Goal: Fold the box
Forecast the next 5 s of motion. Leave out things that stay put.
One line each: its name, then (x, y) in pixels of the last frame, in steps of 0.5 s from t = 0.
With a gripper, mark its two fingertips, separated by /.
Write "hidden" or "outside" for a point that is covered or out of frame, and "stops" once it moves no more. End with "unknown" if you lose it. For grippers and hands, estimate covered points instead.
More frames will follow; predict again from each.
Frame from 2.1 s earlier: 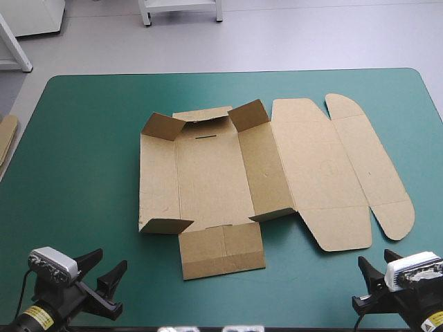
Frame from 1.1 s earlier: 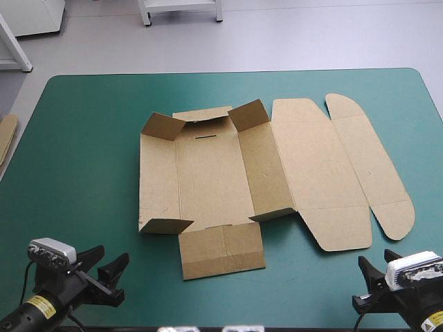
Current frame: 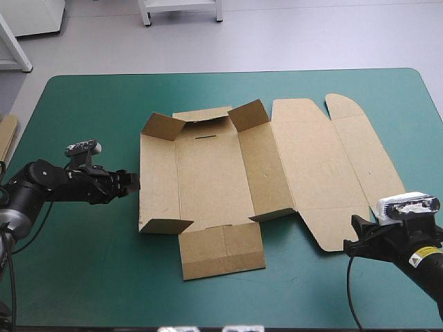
brown cardboard box: (270, 181) (270, 181) (271, 181) (273, 187) (260, 211) (230, 194) (229, 176) (237, 178) (253, 185) stops
left gripper: (138, 178)/(138, 187) (156, 197)/(148, 206) (169, 190)/(164, 200) (167, 185)/(164, 190) (165, 155)/(162, 158) (186, 107)/(185, 110) (208, 95)/(208, 102) (215, 99)/(215, 105) (226, 108)/(226, 114) stops
right gripper: (353, 216)/(382, 213) (352, 216)/(381, 213) (349, 217)/(378, 212) (349, 218)/(376, 213) (348, 219)/(374, 214) (344, 221)/(368, 218) (337, 223)/(358, 221) (330, 223)/(346, 219) (326, 218)/(339, 212) (321, 172)/(333, 163) (317, 126)/(328, 115)

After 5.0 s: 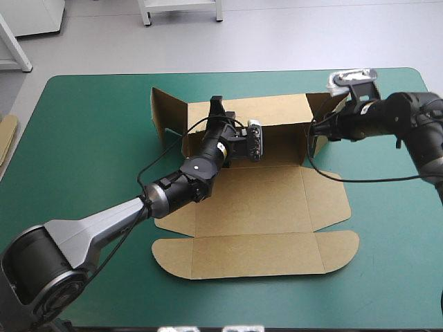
brown cardboard box: (253, 185) (253, 185) (253, 185) (253, 185) (253, 185) (253, 185) (252, 187) (246, 188) (239, 188) (228, 183) (226, 181)
left gripper: (226, 109)/(226, 115) (226, 109)/(226, 115) (226, 109)/(226, 115) (226, 109)/(226, 115) (226, 109)/(226, 115) (226, 109)/(226, 115) (226, 109)/(226, 115) (226, 109)/(226, 115) (222, 107)/(222, 113) (211, 103)/(211, 109) (207, 102)/(207, 108)
right gripper: (316, 127)/(328, 116) (332, 66)/(340, 54) (327, 61)/(331, 44) (322, 83)/(323, 67) (330, 96)/(331, 83) (328, 101)/(330, 88) (327, 108)/(330, 96) (331, 124)/(337, 111) (345, 121)/(351, 106) (354, 99)/(359, 79) (339, 75)/(343, 56)

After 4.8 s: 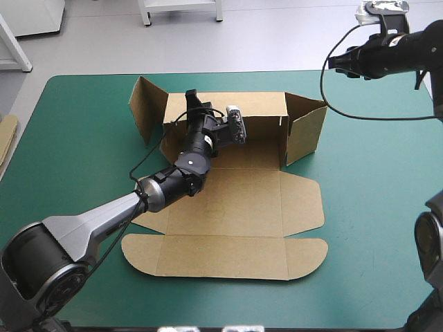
right gripper: (344, 70)/(348, 50) (327, 86)/(331, 69) (317, 100)/(320, 88) (312, 110)/(314, 101) (303, 122)/(307, 112) (293, 134)/(298, 126) (283, 141)/(289, 134) (273, 141)/(285, 133) (267, 133)/(282, 127) (268, 125)/(282, 123) (271, 121)/(282, 120)

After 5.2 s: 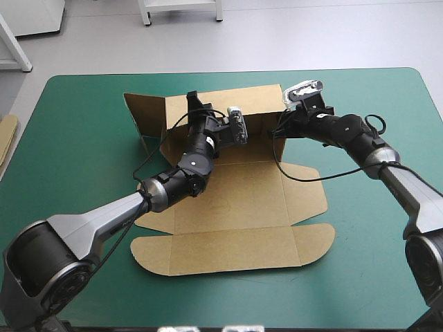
brown cardboard box: (227, 180) (233, 183) (240, 197) (244, 201) (249, 209) (266, 200) (276, 202) stops
left gripper: (208, 103)/(208, 109) (209, 107)/(212, 125) (205, 112)/(224, 136) (164, 83)/(208, 105) (92, 94)/(108, 96) (78, 135)/(90, 138) (81, 143)/(95, 146) (82, 143)/(96, 146) (84, 143)/(98, 146) stops
right gripper: (273, 122)/(282, 120) (275, 122)/(284, 120) (275, 123)/(283, 120) (277, 125)/(286, 122) (284, 125)/(293, 123) (303, 111)/(313, 108) (307, 111)/(319, 107) (303, 112)/(323, 106) (314, 126)/(336, 120) (322, 140)/(346, 134) (310, 143)/(331, 135)

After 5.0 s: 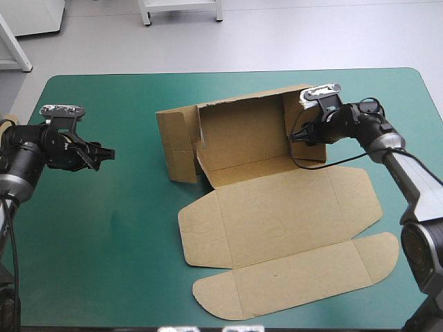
brown cardboard box: (276, 201) (278, 202) (279, 201) (280, 199) (277, 192) (275, 187) (275, 187) (274, 187) (276, 183) (290, 169) (300, 187)
left gripper: (87, 143)/(100, 146) (88, 143)/(102, 147) (90, 144)/(103, 148) (92, 146)/(105, 149) (92, 146)/(105, 149) (92, 146)/(105, 149) (93, 146)/(107, 149) (94, 146)/(107, 148) (100, 148)/(111, 151) (119, 166)/(125, 170) (174, 158)/(176, 163)
right gripper: (309, 143)/(331, 135) (319, 137)/(331, 132) (320, 133)/(331, 129) (320, 130)/(330, 127) (326, 117)/(343, 110) (327, 109)/(349, 99) (310, 119)/(334, 111) (301, 118)/(320, 112) (311, 114)/(321, 110) (336, 78)/(345, 74) (342, 97)/(350, 94)

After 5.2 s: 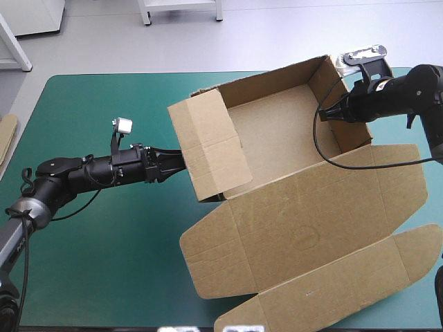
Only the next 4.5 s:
brown cardboard box: (303, 195) (305, 191) (295, 187) (283, 184) (270, 185) (266, 189) (266, 191) (253, 194) (245, 198) (240, 198)
left gripper: (196, 154)/(196, 158) (200, 147)/(200, 152) (195, 126)/(196, 132) (203, 116)/(203, 122) (200, 115)/(203, 126) (194, 118)/(201, 132) (185, 127)/(196, 132) (188, 126)/(196, 128) (190, 128)/(197, 130) (192, 123)/(210, 129)
right gripper: (342, 108)/(350, 104) (341, 105)/(349, 102) (336, 102)/(344, 98) (327, 101)/(335, 98) (311, 106)/(320, 103) (302, 114)/(310, 112) (298, 118)/(307, 116) (295, 128)/(303, 127) (291, 135)/(299, 135) (280, 137)/(301, 136)

